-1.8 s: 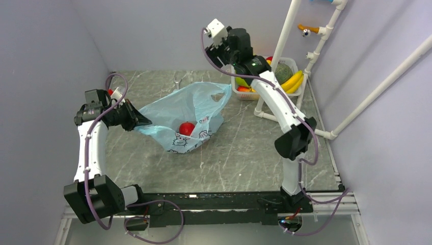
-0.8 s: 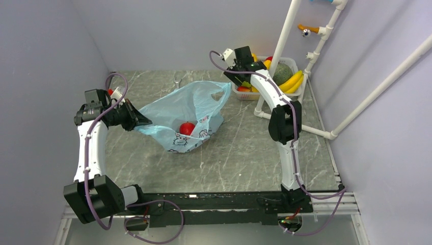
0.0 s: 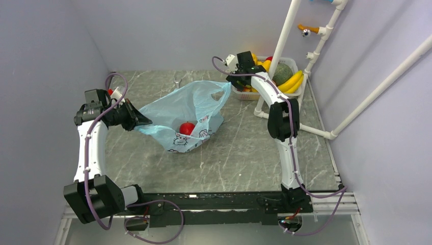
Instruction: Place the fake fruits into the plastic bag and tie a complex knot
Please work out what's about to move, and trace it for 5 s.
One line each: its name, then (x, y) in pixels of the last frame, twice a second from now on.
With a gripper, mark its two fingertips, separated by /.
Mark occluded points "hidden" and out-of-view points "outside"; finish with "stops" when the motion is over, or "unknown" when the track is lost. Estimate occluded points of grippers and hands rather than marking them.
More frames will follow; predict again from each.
green pear: (242, 81) hidden (242, 70) (210, 93) (182, 116) (184, 128) (186, 136) stops
robot's right gripper: (240, 87)/(250, 74) (241, 85)/(249, 76) (236, 63)/(246, 54) (200, 74)/(207, 56) (187, 122)/(186, 108) (192, 133)/(189, 114) (191, 118)/(194, 92) (248, 108)/(266, 94) (288, 96)/(307, 100) (298, 79)/(314, 87) (292, 79)/(305, 88)

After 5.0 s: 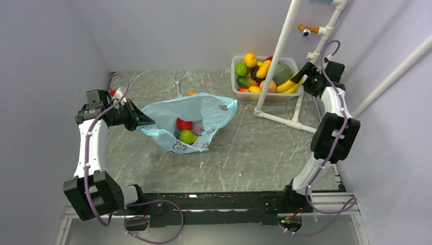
yellow banana bunch: (292, 83) (291, 84) (290, 84) (289, 84) (289, 85) (289, 85) (288, 85) (287, 85) (288, 84) (292, 79) (299, 75)
robot's right gripper: (291, 79)/(304, 89) (289, 79)/(300, 89) (287, 78)/(298, 88) (289, 78)/(296, 85) (293, 74)/(301, 79) (289, 75)/(300, 83) (285, 76)/(294, 85) (288, 80)/(294, 85) (291, 79)/(296, 82) (298, 71)/(303, 73) (303, 66)/(309, 68)

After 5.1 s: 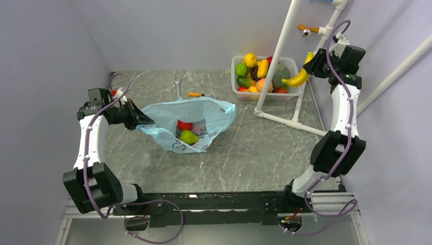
light blue printed plastic bag: (188, 122) (188, 123) (188, 124) (186, 124) (186, 124) (186, 124) (186, 121) (185, 119) (205, 127) (219, 133) (218, 132)
red apple: (184, 125) (184, 125) (184, 125) (183, 125) (181, 123) (181, 122) (182, 122) (183, 122) (204, 133) (220, 141) hidden
yellow banana bunch: (300, 74) (293, 96) (237, 97) (191, 108) (189, 125) (192, 130) (192, 128) (192, 126) (206, 137) (217, 145) (217, 141)
robot's left gripper: (154, 121)/(154, 121) (154, 121)/(154, 121) (154, 122)/(154, 122) (155, 118)/(155, 118) (156, 118)/(156, 118) (156, 119)/(156, 119) (156, 117)/(156, 117) (155, 118)/(155, 118) (138, 101)/(150, 102) (161, 128)/(168, 127) (178, 127)/(180, 126)
robot's right gripper: (305, 66)/(311, 67) (298, 90)/(306, 90) (239, 94)/(243, 87) (186, 110)/(186, 101) (189, 128)/(187, 121) (186, 129)/(182, 108) (216, 126)/(227, 102) (222, 121)/(222, 120) (225, 98)/(225, 98) (229, 104)/(230, 104) (231, 105)/(232, 104)

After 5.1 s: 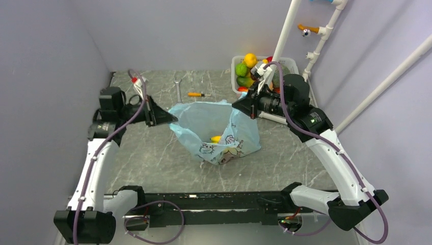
light blue printed plastic bag: (217, 131) (195, 117) (200, 122) (201, 123) (201, 123) (201, 123) (202, 124) (204, 125) (203, 126) stops
yellow banana bunch: (217, 140) (192, 129) hidden hidden hidden hidden hidden hidden hidden hidden hidden
robot's left gripper: (177, 118)/(177, 118) (157, 107)/(157, 107) (144, 102)/(155, 104) (190, 91)/(191, 110) (227, 95)/(227, 117) (229, 110)/(229, 110) (226, 105)/(226, 105) (227, 105)/(227, 105) (224, 85)/(223, 109) (231, 100)/(231, 100) (230, 92)/(230, 92)
robot's right gripper: (233, 103)/(233, 103) (233, 100)/(233, 100) (228, 98)/(229, 97) (228, 102)/(228, 102) (227, 105)/(227, 104) (228, 114)/(234, 102) (230, 119)/(241, 99) (222, 115)/(230, 102) (222, 118)/(222, 118) (220, 128)/(223, 118) (214, 117)/(218, 107)

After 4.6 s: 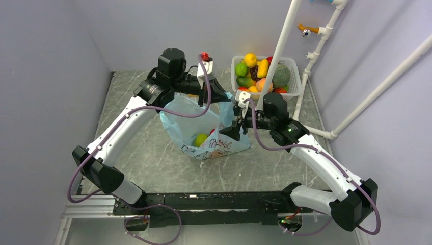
light blue printed plastic bag: (204, 127) (207, 127) (209, 127) (212, 129) (214, 131) (215, 132) (215, 134) (211, 136) (208, 139) stops
robot's left gripper: (231, 99)/(231, 99) (229, 92)/(229, 92) (211, 84)/(213, 106) (201, 129)/(201, 129) (204, 102)/(207, 123) (214, 110)/(217, 129) (202, 132)/(202, 132) (198, 133)/(202, 148) (211, 96)/(217, 111) (220, 105)/(220, 105) (218, 102)/(218, 102)
robot's right gripper: (219, 131)/(224, 114) (215, 116)/(217, 111) (220, 116)/(220, 116) (225, 119)/(225, 119) (226, 119)/(226, 119) (226, 117)/(226, 117) (226, 118)/(226, 118) (222, 124)/(223, 124) (217, 125)/(218, 125) (215, 123)/(226, 109) (205, 113)/(221, 106)

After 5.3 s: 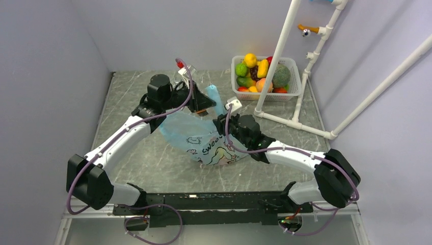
light blue printed plastic bag: (206, 134) (212, 135) (216, 136) stops
robot's left gripper: (215, 102)/(215, 102) (212, 101)/(214, 103) (189, 100)/(191, 124) (209, 123)/(209, 123) (195, 112)/(195, 112) (188, 126)/(188, 126) (194, 116)/(194, 116) (195, 117)/(195, 117) (183, 100)/(188, 110) (192, 118)/(192, 118) (194, 115)/(194, 115)
robot's right gripper: (214, 120)/(220, 116) (215, 127)/(215, 127) (215, 133)/(216, 133) (215, 132)/(215, 131) (216, 122)/(216, 122) (219, 129)/(224, 124) (213, 119)/(225, 101) (191, 131)/(199, 115) (197, 132)/(197, 132) (197, 132)/(198, 129) (184, 132)/(195, 114)

